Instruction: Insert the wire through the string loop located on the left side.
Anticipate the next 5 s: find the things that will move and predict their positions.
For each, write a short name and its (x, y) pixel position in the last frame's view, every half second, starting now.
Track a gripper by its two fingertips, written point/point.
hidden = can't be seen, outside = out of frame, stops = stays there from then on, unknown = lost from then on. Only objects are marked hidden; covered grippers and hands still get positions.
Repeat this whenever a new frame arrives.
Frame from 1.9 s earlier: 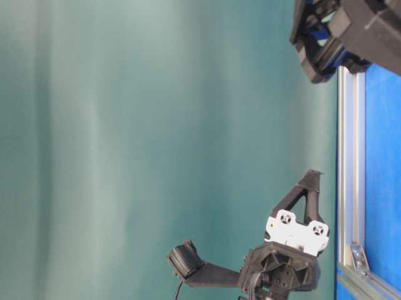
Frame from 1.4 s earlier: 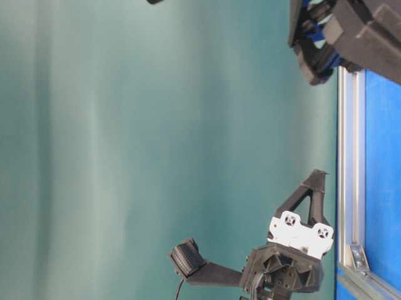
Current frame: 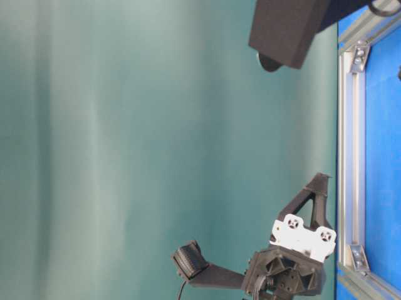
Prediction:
black wire with USB plug: hidden hidden hidden hidden hidden hidden hidden (399, 206) (396, 233) (394, 261) (395, 264)
right gripper: outside outside outside outside outside outside outside (400, 170)/(398, 172) (397, 198)/(394, 201) (394, 228)/(391, 230) (395, 231)/(391, 234)

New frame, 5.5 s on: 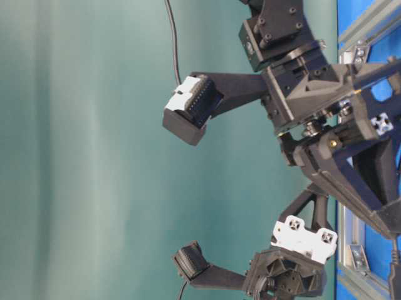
left gripper: (327, 176)/(324, 175) (327, 176)/(324, 175) (327, 176)/(324, 175) (327, 176)/(324, 175) (327, 176)/(324, 175) (327, 215)/(324, 214) outside outside outside outside outside

